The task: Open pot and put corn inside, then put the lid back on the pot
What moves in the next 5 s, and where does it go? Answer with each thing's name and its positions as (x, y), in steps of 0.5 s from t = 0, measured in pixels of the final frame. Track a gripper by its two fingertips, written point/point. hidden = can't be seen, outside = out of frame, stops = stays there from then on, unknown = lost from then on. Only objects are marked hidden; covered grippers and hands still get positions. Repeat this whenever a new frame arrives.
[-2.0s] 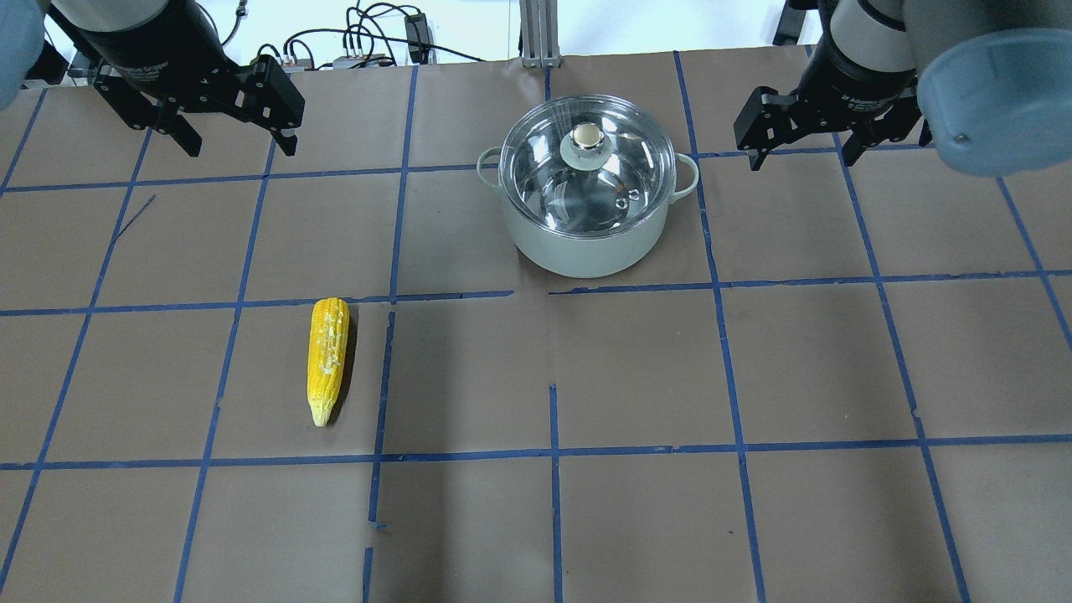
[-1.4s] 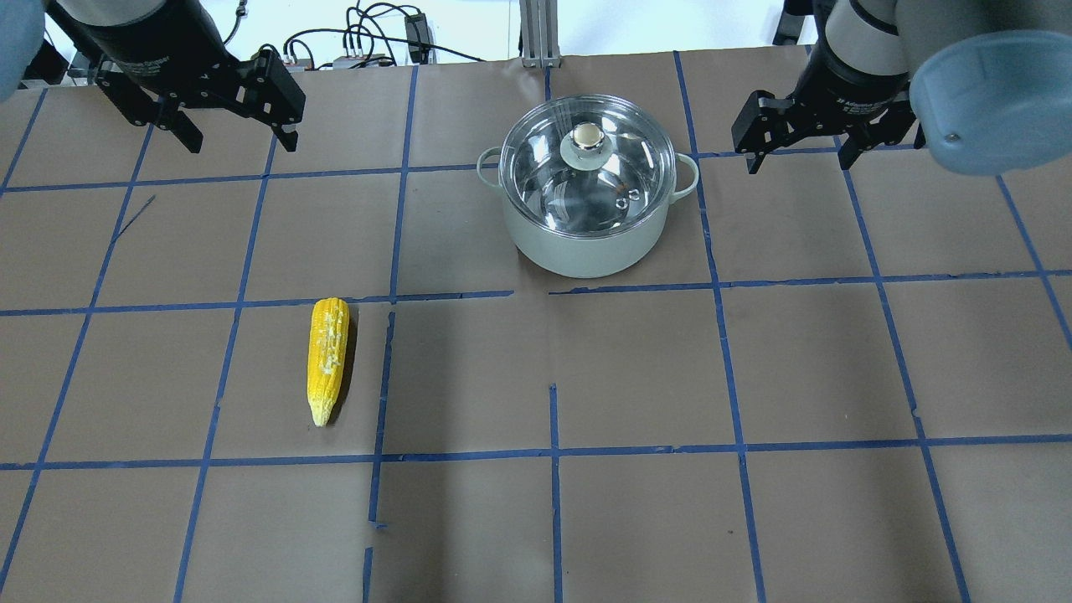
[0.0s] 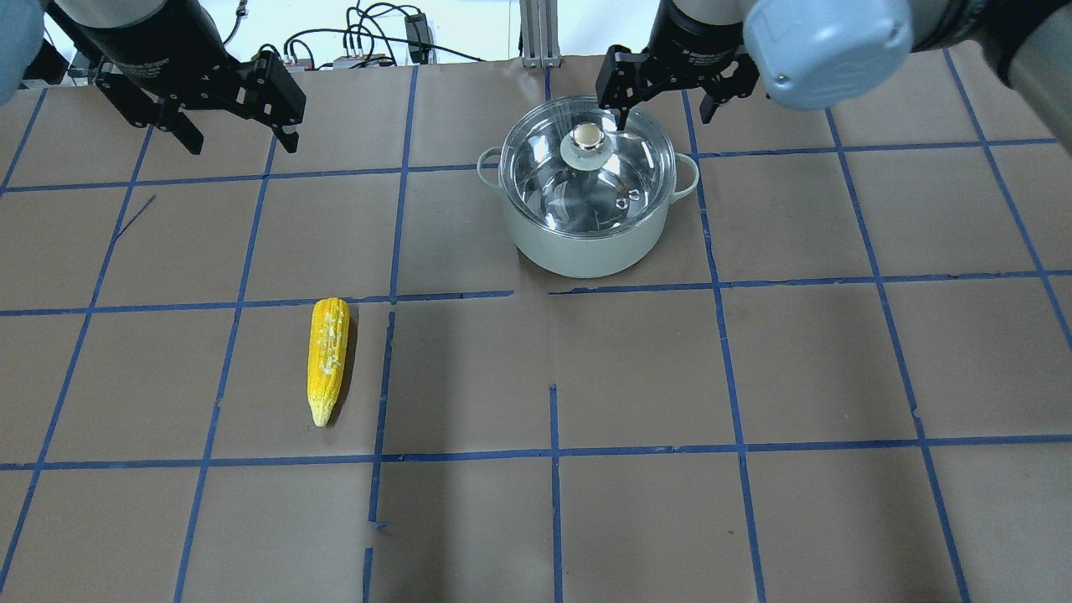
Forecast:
glass pot lid: (588, 164) (588, 164) (588, 164) (588, 164) (605, 157) (642, 143) (678, 128) (747, 135) (832, 163) (818, 177) (804, 191)
robot's left gripper: (207, 150)/(294, 147) (207, 150)/(294, 148) (207, 151)/(294, 149) (207, 151)/(294, 149) (206, 151)/(294, 149) (206, 151)/(294, 149) (206, 151)/(294, 149) (215, 167)/(300, 165) (228, 223)/(305, 221) (250, 294)/(314, 292) (299, 330)/(355, 328)
robot's right gripper: (623, 125)/(700, 120) (580, 118)/(649, 111) (567, 121)/(632, 114) (559, 139)/(617, 132) (560, 149)/(602, 142) (571, 149)/(605, 144) (612, 113)/(651, 108) (753, 92)/(799, 86) (814, 140)/(862, 135) (789, 186)/(833, 181) (780, 190)/(822, 185)

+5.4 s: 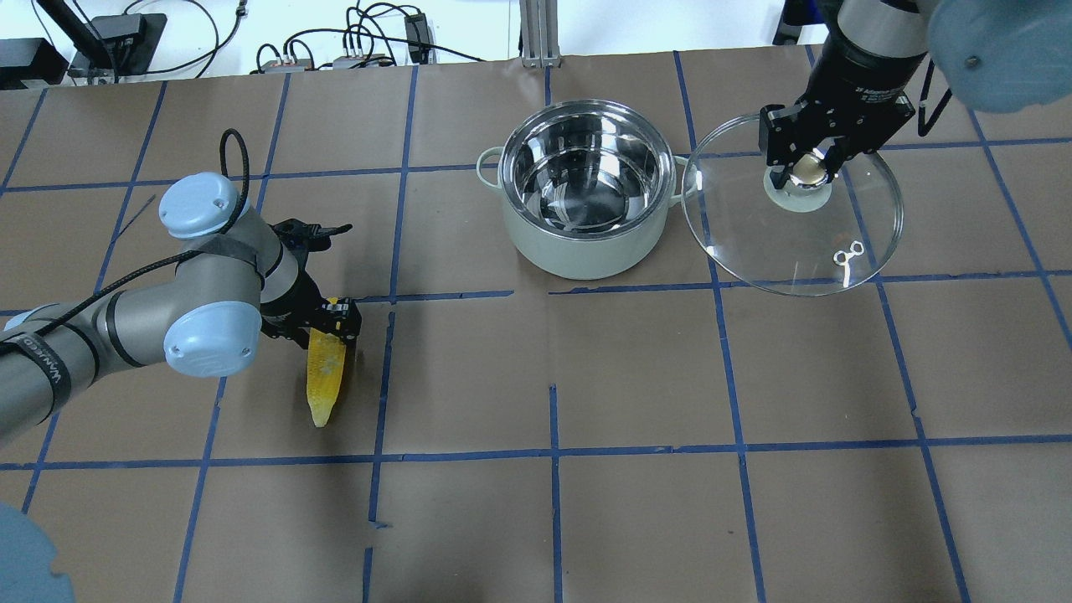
glass pot lid: (792, 203) (798, 202) (804, 200) (809, 199) (818, 201) (842, 194) (839, 193) (831, 193) (746, 175) (660, 175) (592, 167)
yellow corn cob: (327, 360) (361, 286) (396, 212) (432, 139) (534, 123) (561, 150) (582, 169) (604, 187) stops
robot's left gripper: (308, 340)/(358, 338) (317, 321)/(342, 320) (334, 227)/(352, 225) (425, 116)/(445, 113) (528, 93)/(547, 91) (554, 124)/(573, 124) (536, 129)/(588, 130) (475, 110)/(540, 108) (340, 123)/(414, 118) (205, 190)/(293, 188) (188, 183)/(278, 181)
robot's right gripper: (776, 186)/(819, 181) (773, 186)/(817, 182) (780, 183)/(824, 178) (786, 182)/(831, 177) (794, 184)/(839, 178) (820, 177)/(866, 172) (825, 176)/(871, 171) (809, 177)/(855, 172) (727, 154)/(772, 150) (635, 156)/(676, 151) (570, 147)/(607, 141)

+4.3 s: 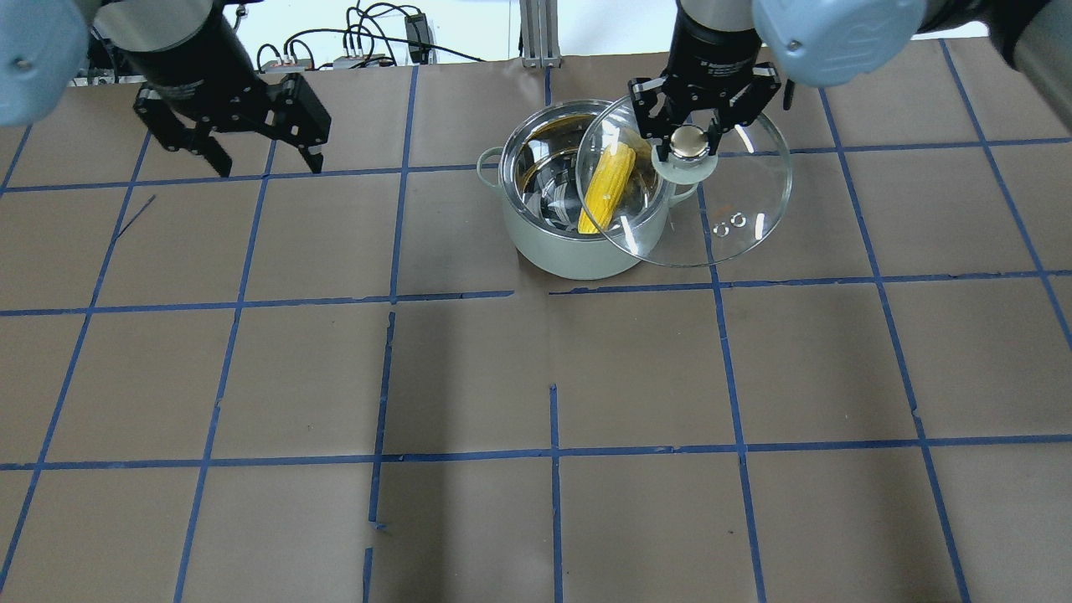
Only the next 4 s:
glass pot lid: (685, 178) (606, 168) (575, 164) (585, 166) stops
robot's left gripper: (239, 171)/(322, 167) (188, 196)/(279, 195) (189, 154)/(280, 152) (200, 149)/(289, 145) stops
robot's right gripper: (665, 156)/(707, 152) (584, 149)/(622, 143) (560, 148)/(596, 142) (568, 149)/(602, 145) (568, 150)/(602, 145) (566, 146)/(600, 141) (561, 140)/(597, 135) (555, 135)/(605, 128) (585, 100)/(646, 91)

